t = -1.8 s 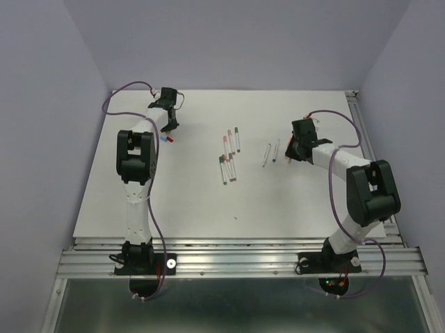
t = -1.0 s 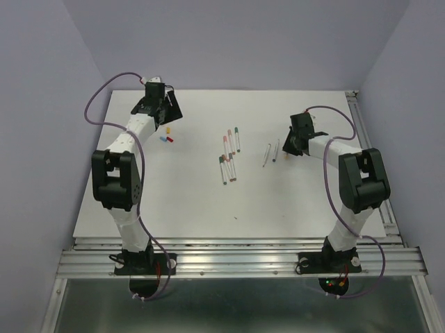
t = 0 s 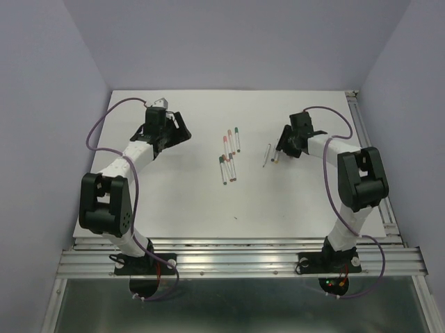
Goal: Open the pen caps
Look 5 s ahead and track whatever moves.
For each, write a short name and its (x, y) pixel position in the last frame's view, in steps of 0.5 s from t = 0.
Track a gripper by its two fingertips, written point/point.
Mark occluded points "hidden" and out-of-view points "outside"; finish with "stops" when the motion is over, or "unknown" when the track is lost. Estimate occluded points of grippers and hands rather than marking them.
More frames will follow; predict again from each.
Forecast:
white pen with green end: (223, 172) (223, 172) (223, 172) (222, 171) (222, 171) (222, 171) (219, 171) (213, 167) (219, 168) (223, 168) (224, 167)
robot's left gripper: (175, 141)/(191, 135) (205, 154)/(222, 152) (209, 161)/(224, 161) (211, 161)/(224, 160) (213, 160)/(222, 160) (217, 160)/(222, 159) (218, 159)/(220, 159) (213, 152)/(215, 152) (215, 149)/(218, 148) stops
robot's right gripper: (278, 149)/(288, 153) (286, 136)/(305, 147) (286, 151)/(305, 162) (287, 152)/(306, 163) (287, 153)/(307, 164) (289, 156)/(309, 167) (291, 155)/(310, 166) (266, 162)/(281, 164) (222, 176)/(237, 171) (211, 170)/(226, 166) (217, 170)/(218, 170)

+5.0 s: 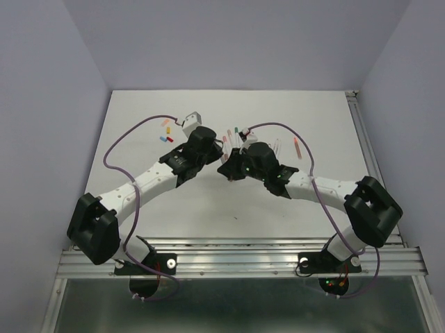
white pen with green end: (224, 167) (211, 201) (243, 186) hidden hidden hidden (289, 153) (288, 151) (288, 152) stops
robot's left gripper: (218, 149)/(220, 148) (209, 138)/(211, 136) (181, 131)/(183, 130) (172, 135)/(174, 135) (169, 132)/(171, 131) (169, 134)/(177, 132) (165, 126)/(185, 120) (174, 142)/(194, 137) stops
robot's right gripper: (217, 170)/(218, 170) (205, 206)/(207, 206) (229, 188)/(231, 188) (265, 177)/(267, 177) (270, 175)/(273, 176) (273, 176)/(275, 177) (284, 165)/(287, 166) (286, 152)/(288, 153) (287, 154)/(292, 156) (277, 144)/(298, 152) (239, 160)/(261, 161)

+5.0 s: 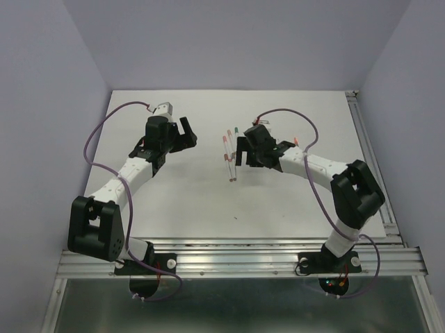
white pen with grey end: (234, 168) (234, 168) (241, 167) (248, 183) (251, 191) (244, 178) (241, 175) (238, 174) (238, 171) (238, 183) (236, 201)
grey pen cap: (233, 156) hidden hidden hidden (246, 177) hidden hidden hidden hidden hidden hidden
robot's left gripper: (176, 141)/(196, 137) (176, 142)/(196, 138) (176, 143)/(196, 138) (177, 143)/(197, 139) (202, 147)/(220, 146) (227, 155)/(242, 155) (235, 155)/(244, 156) (236, 156)/(244, 156) (238, 155)/(240, 155) (239, 152)/(241, 152) (202, 119)/(204, 118)
robot's right gripper: (239, 160)/(261, 161) (233, 164)/(254, 164) (238, 166)/(248, 166) (247, 179)/(248, 179) (247, 190)/(249, 189) (241, 179)/(243, 178) (237, 175)/(239, 174) (236, 173)/(237, 172) (234, 171)/(236, 170) (228, 167)/(230, 166) (225, 198)/(226, 198)

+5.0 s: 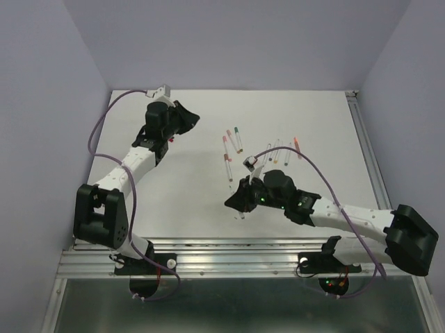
white pen with grey end: (236, 203) (257, 196) (262, 194) (268, 190) (282, 164) (284, 154) (283, 156) stops
white pen with brown end: (229, 169) (229, 169) (229, 169) (229, 169) (229, 169) (229, 169) (229, 169) (229, 169) (229, 169) (227, 170) (228, 180)
robot's left gripper: (197, 118)/(199, 117) (176, 126)/(179, 125) (172, 142)/(174, 141) (170, 144)/(182, 140) (190, 137)/(211, 133) (203, 147)/(224, 144) (203, 147)/(223, 144) (198, 148)/(218, 145) (191, 154)/(211, 148) stops
robot's right gripper: (225, 201)/(227, 200) (248, 191)/(250, 191) (255, 190)/(257, 190) (261, 188)/(263, 188) (282, 160)/(284, 161) (283, 150)/(286, 151) (278, 152)/(291, 154) (241, 155)/(262, 153) (218, 170)/(239, 165) (224, 170)/(229, 168) (228, 181)/(229, 181)

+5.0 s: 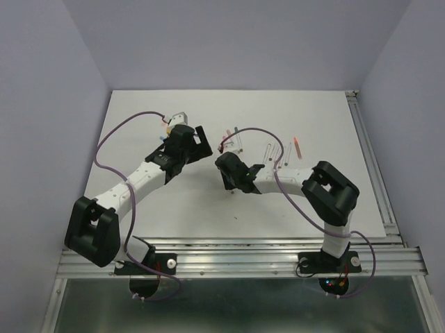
white pen with brown end: (228, 180) (222, 173) (220, 171) (220, 172) (220, 172) (220, 213) (219, 203) (218, 177) (214, 165) (212, 164) (222, 219)
brown pen cap: hidden (216, 159) (215, 156) (215, 157) (216, 159) (208, 203) (207, 191) (209, 163) hidden hidden hidden
robot's left gripper: (189, 154)/(210, 148) (204, 153)/(221, 148) (217, 150)/(221, 148) (218, 149)/(220, 149) (218, 149)/(220, 149) (189, 121)/(189, 121) (176, 126)/(179, 124) (203, 149)/(215, 143) (208, 148)/(217, 144) (212, 146)/(214, 145) (198, 137)/(199, 136)
robot's right gripper: (228, 180)/(228, 180) (221, 171)/(222, 171) (219, 169)/(219, 168) (218, 169)/(220, 168) (213, 170)/(215, 169) (209, 212)/(211, 210) (220, 209)/(222, 208) (211, 177)/(213, 176) (207, 164)/(209, 164) (205, 162)/(207, 162) (214, 218)/(216, 217)

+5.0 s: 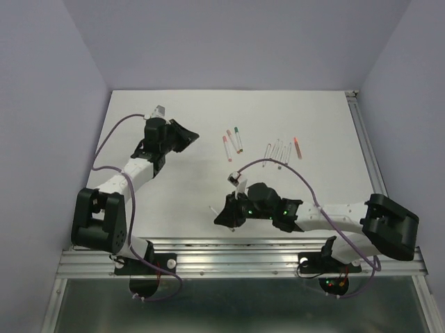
white pen with brown end: (222, 219) (247, 193) (264, 184) (276, 176) (290, 168) (296, 166) (296, 170) (296, 171) (296, 171) hidden hidden
white pen with pink cap: (227, 149) (227, 149) (227, 149) (227, 149) (227, 149) (227, 149) (227, 149) (227, 149) (227, 152) (226, 160) (226, 167)
robot's left gripper: (197, 137)/(199, 136) (183, 129)/(186, 128) (178, 144)/(181, 143) (171, 147)/(189, 141) (185, 144)/(204, 139) (191, 149)/(210, 145) (191, 149)/(210, 144) (189, 148)/(208, 143) (177, 151)/(196, 144) (173, 151)/(192, 143) (180, 152)/(198, 144)
robot's right gripper: (214, 218)/(216, 217) (237, 195)/(239, 195) (259, 184)/(261, 184) (271, 170)/(273, 171) (292, 161)/(294, 162) (296, 166)/(300, 167) (287, 163)/(301, 167) (255, 156)/(277, 156) (215, 153)/(236, 149) (219, 152)/(227, 150) (228, 163)/(228, 163)

